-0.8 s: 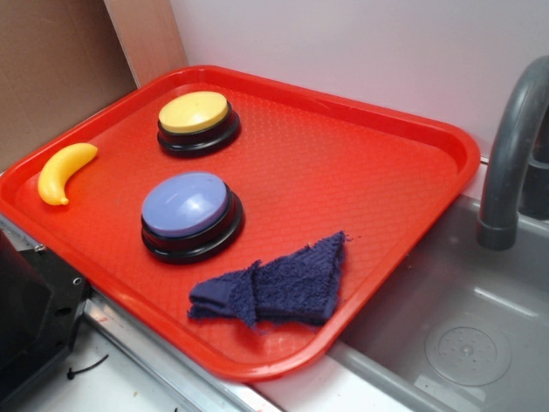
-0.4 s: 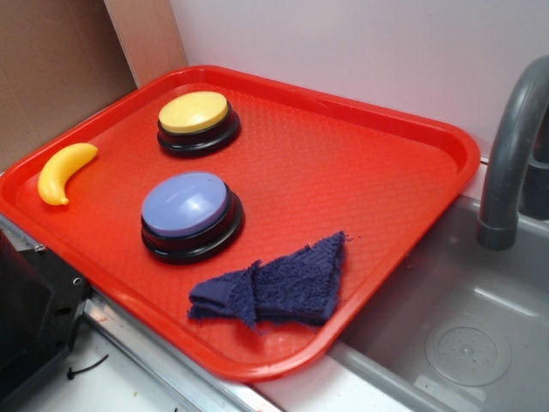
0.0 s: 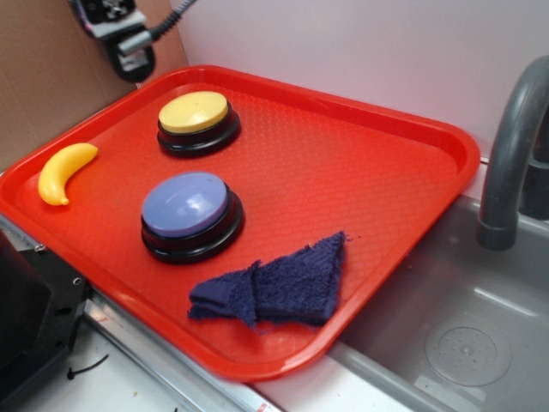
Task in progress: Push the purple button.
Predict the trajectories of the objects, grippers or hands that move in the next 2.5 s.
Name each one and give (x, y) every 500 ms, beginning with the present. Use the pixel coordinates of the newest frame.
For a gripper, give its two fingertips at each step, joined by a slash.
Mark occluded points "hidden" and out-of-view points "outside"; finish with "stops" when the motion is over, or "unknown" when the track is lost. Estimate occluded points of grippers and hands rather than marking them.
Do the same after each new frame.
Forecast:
robot's right gripper: (113, 33)/(143, 61) (218, 121)/(234, 162) (217, 165)/(233, 205) (209, 172)/(224, 211) (197, 156)/(211, 196) (186, 134)/(200, 175)

